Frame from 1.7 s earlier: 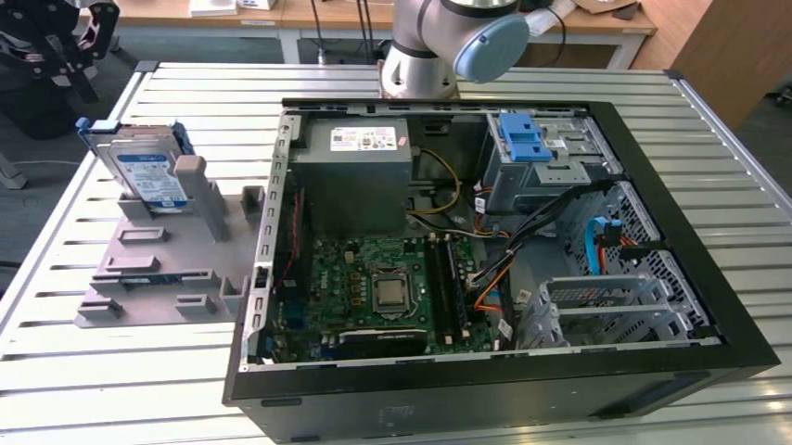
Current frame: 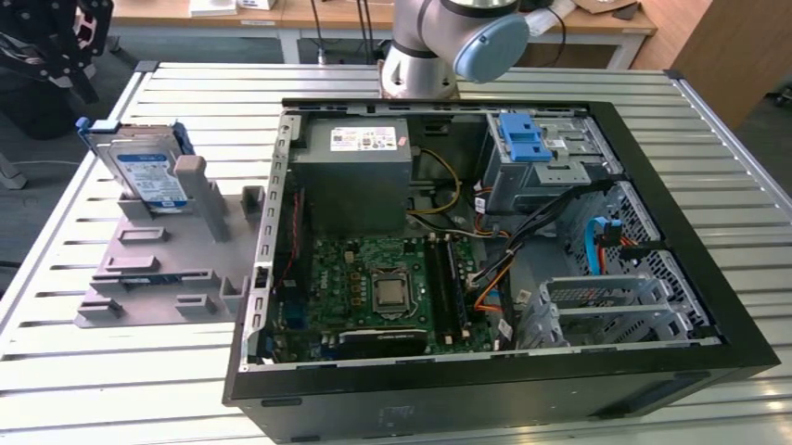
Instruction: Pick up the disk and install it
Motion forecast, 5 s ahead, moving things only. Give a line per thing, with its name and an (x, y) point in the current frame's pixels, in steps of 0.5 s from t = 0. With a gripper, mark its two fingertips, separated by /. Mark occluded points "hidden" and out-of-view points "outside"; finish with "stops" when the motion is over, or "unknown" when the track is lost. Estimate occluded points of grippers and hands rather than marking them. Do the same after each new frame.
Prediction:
gripper: (90, 102)/(90, 103) (90, 103)/(89, 103) (89, 103)/(89, 103) (89, 103)/(89, 104) (91, 105)/(91, 105) (92, 106)/(92, 107) (92, 108)/(92, 108) (94, 107)/(91, 109) (100, 100)/(84, 116) (105, 99)/(81, 123) (107, 102)/(84, 130)

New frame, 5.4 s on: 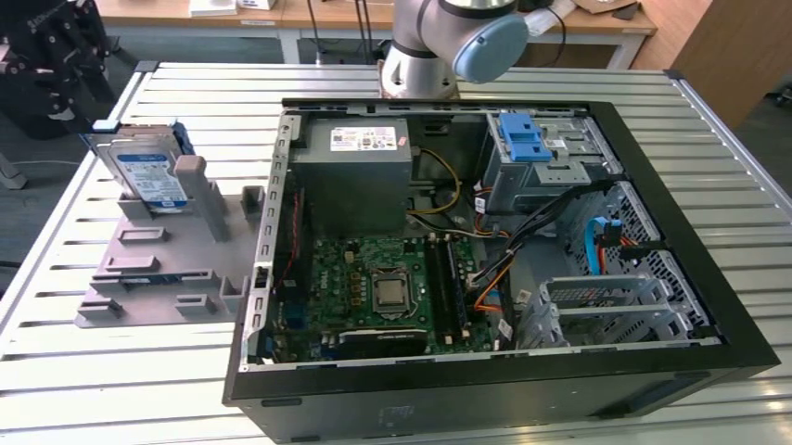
gripper: (108, 106)/(85, 134) (108, 107)/(85, 135) (108, 107)/(86, 135) (110, 106)/(89, 134) (112, 110)/(91, 137) (113, 112)/(92, 140) (113, 115)/(92, 142) (113, 118)/(93, 145) (115, 123)/(95, 150) stops

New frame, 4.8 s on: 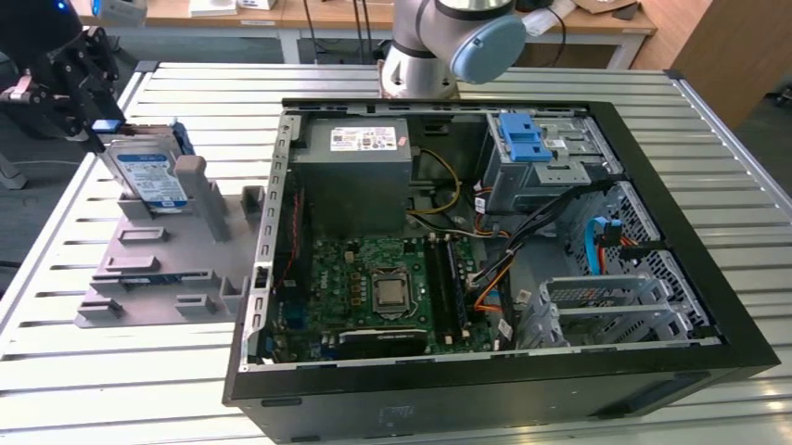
gripper: (117, 125)/(97, 153) (117, 126)/(98, 153) (118, 129)/(102, 151) (120, 130)/(104, 153) (120, 133)/(105, 155) (121, 135)/(106, 157) (122, 136)/(107, 159) (123, 138)/(108, 161) stops

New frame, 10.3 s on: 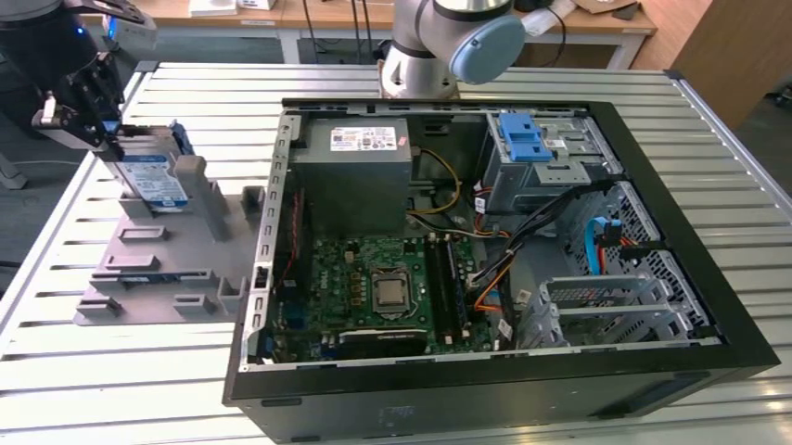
hard disk in blue caddy: (145, 164) (144, 163) (143, 161) (142, 159) (141, 158) (140, 156) (140, 155) (139, 153) (137, 151) stops
gripper: (123, 147)/(115, 162) (122, 146)/(114, 161) (120, 143)/(112, 157) (119, 142)/(111, 157) (119, 142)/(111, 156) (118, 140)/(110, 155) (117, 137)/(108, 152) (115, 134)/(106, 149) (113, 132)/(105, 147) stops

